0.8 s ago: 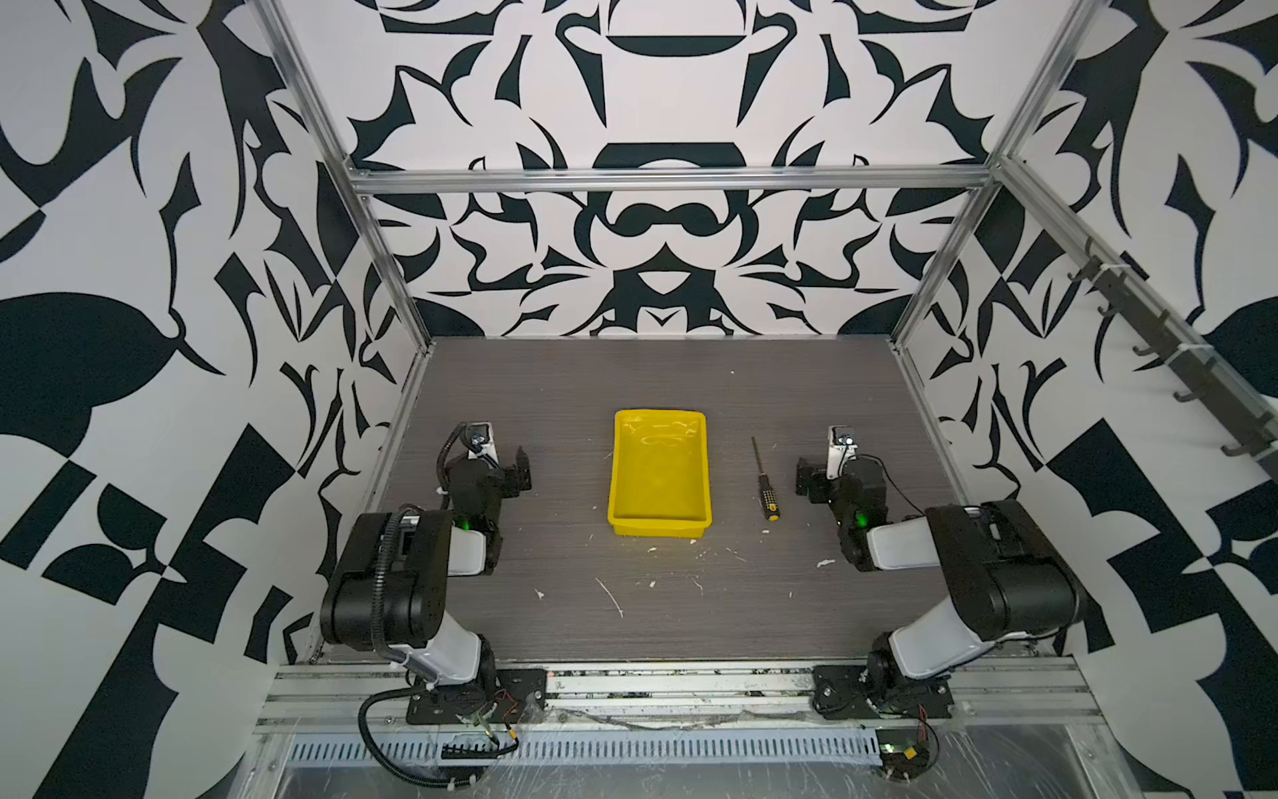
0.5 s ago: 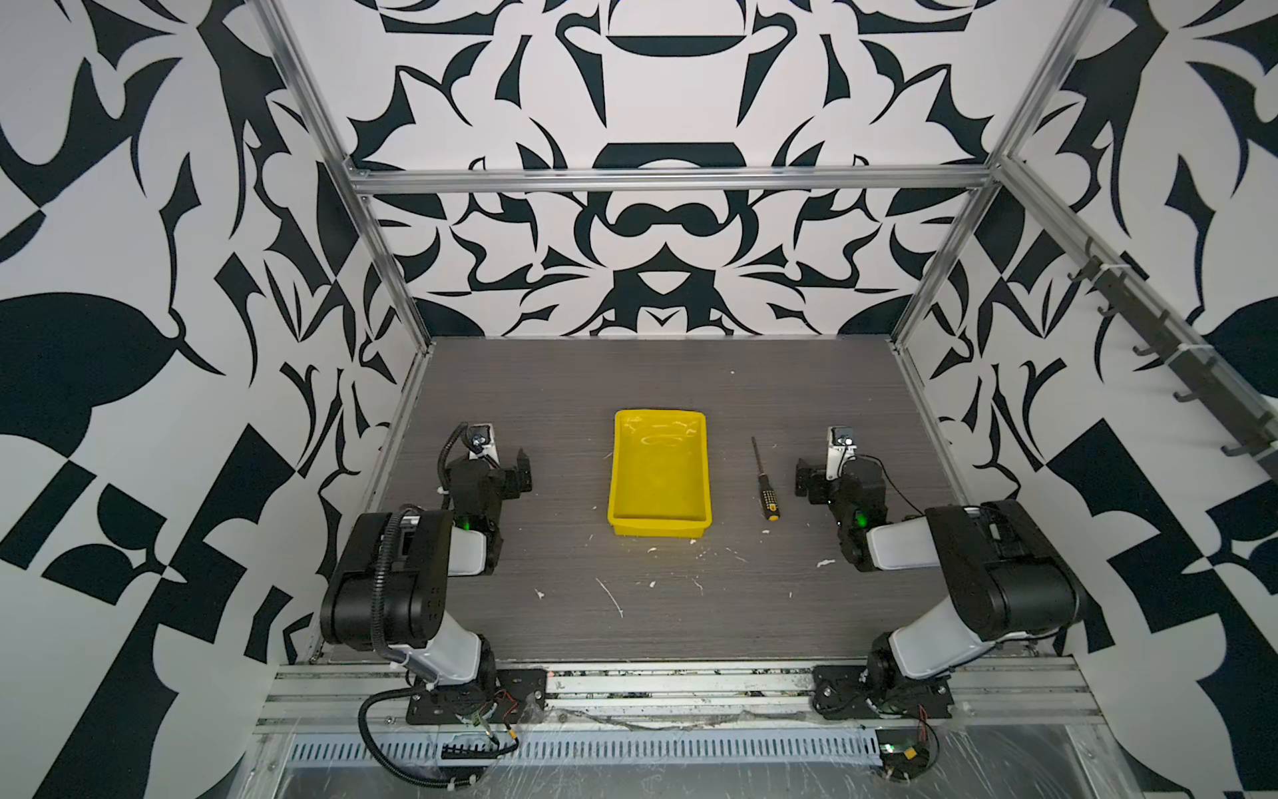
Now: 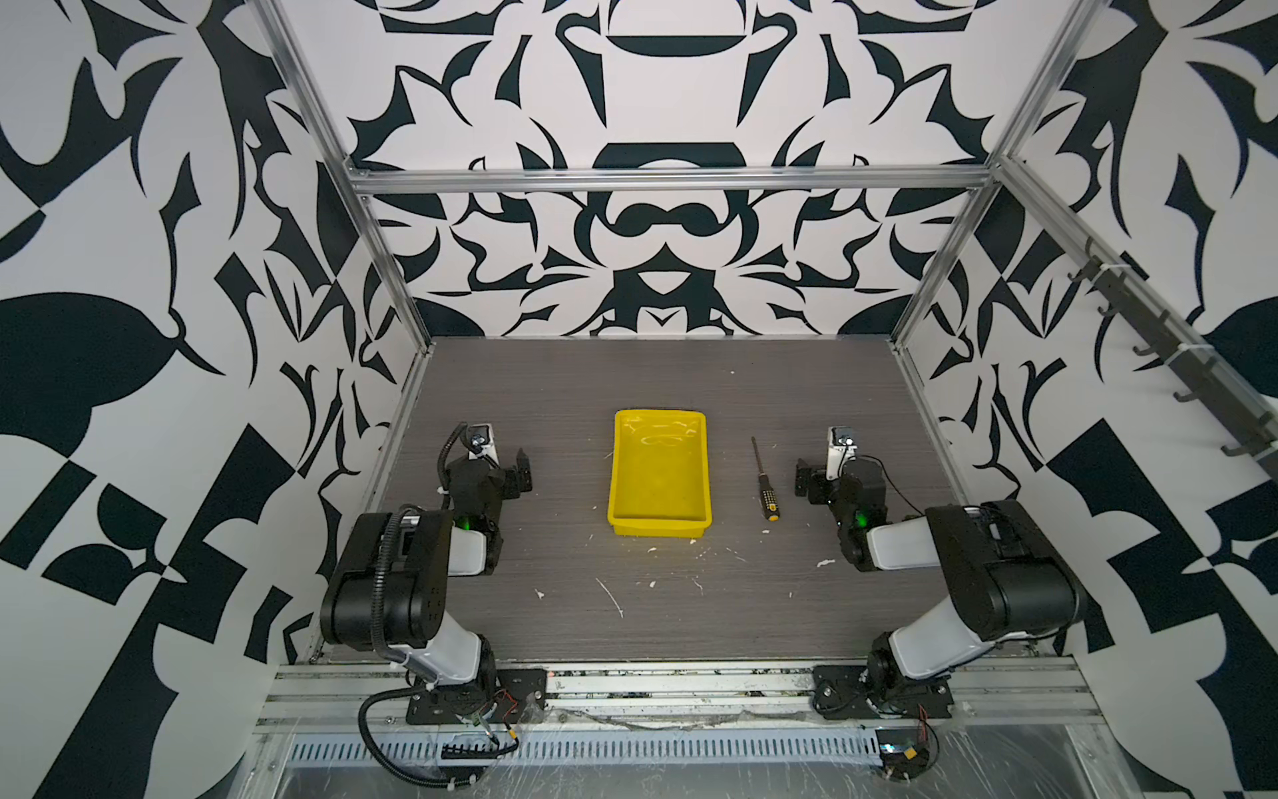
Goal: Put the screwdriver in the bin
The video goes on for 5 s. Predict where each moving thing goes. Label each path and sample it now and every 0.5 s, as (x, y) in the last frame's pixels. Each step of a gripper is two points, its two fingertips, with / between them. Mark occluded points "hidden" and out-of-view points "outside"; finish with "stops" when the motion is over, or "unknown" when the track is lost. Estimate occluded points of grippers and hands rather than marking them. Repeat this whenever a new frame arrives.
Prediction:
black and yellow screwdriver: (765, 485) (765, 485) (765, 485) (765, 485) (765, 485) (765, 485) (765, 485) (766, 484) hidden (675, 457) hidden
left gripper: (521, 449)/(467, 451) (522, 443)/(490, 446) (530, 464)/(509, 463) (540, 504)/(518, 495) (542, 505)/(519, 495) stops
right gripper: (801, 459)/(855, 459) (812, 478)/(857, 486) (820, 500)/(858, 513) (822, 514)/(858, 529) (825, 517)/(853, 513) (786, 506)/(810, 498) (756, 499)/(780, 496) (758, 502)/(776, 500) (759, 505)/(775, 503) (685, 489)/(701, 487) (638, 484)/(654, 482)

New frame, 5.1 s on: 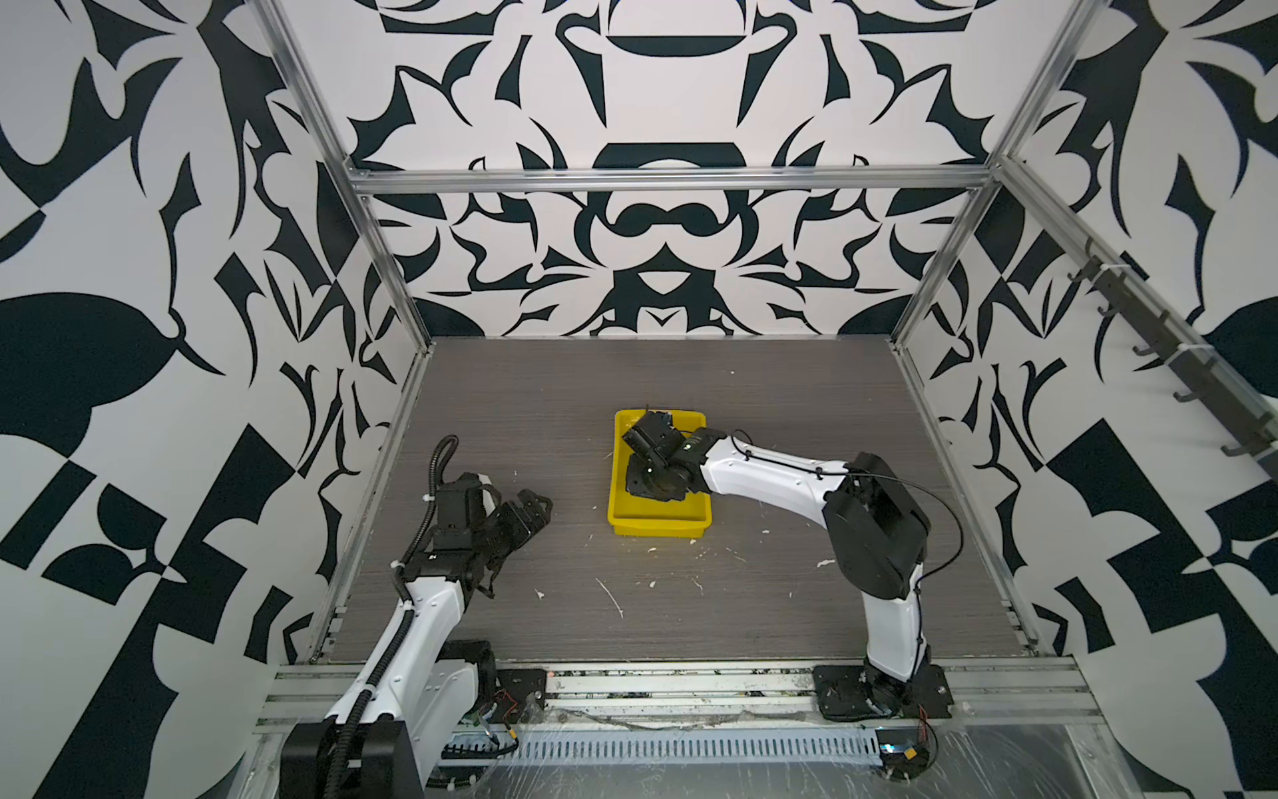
left gripper: (551, 501)/(525, 491) (551, 501)/(525, 489) (551, 501)/(525, 489) (551, 501)/(525, 489) (551, 501)/(525, 489) (551, 501)/(525, 489) (551, 501)/(527, 491) (552, 504)/(527, 493) (547, 489)/(522, 477) (521, 456)/(490, 449) (501, 448)/(452, 448)
right gripper: (631, 483)/(647, 481) (629, 483)/(645, 481) (633, 479)/(653, 477) (631, 459)/(655, 459) (633, 457)/(655, 457) (647, 467)/(669, 469) (663, 445)/(683, 445) (754, 468)/(792, 468) (810, 477)/(860, 477) (810, 467)/(868, 469) (805, 459)/(872, 465)

